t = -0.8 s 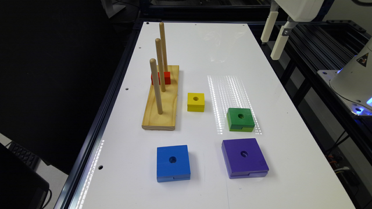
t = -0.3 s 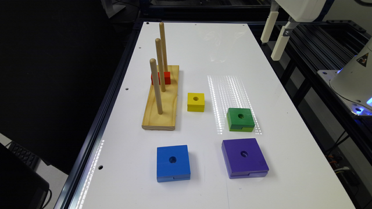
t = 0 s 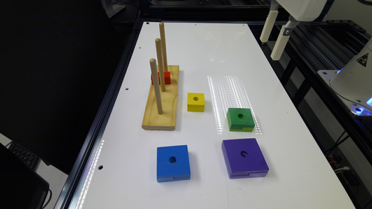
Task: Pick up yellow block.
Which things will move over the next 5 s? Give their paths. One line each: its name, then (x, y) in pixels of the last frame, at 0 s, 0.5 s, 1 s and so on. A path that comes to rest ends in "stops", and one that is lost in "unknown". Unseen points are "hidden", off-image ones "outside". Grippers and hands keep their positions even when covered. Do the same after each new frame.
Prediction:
gripper: (267, 47) (267, 46) (261, 44) (249, 48) (235, 49) (227, 51) (220, 54) (210, 58) (209, 59) (207, 59) (204, 72)

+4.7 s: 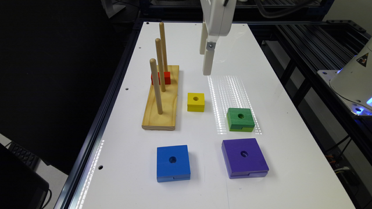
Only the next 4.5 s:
yellow block: (196, 102) (196, 102) (196, 102) (196, 102) (196, 102) (196, 101) (196, 100) (196, 97) (196, 85) (199, 79)
gripper: (207, 60) (201, 76) (198, 75) (198, 84) (196, 89) (196, 98) (195, 98) (195, 95) (195, 85) (197, 79)

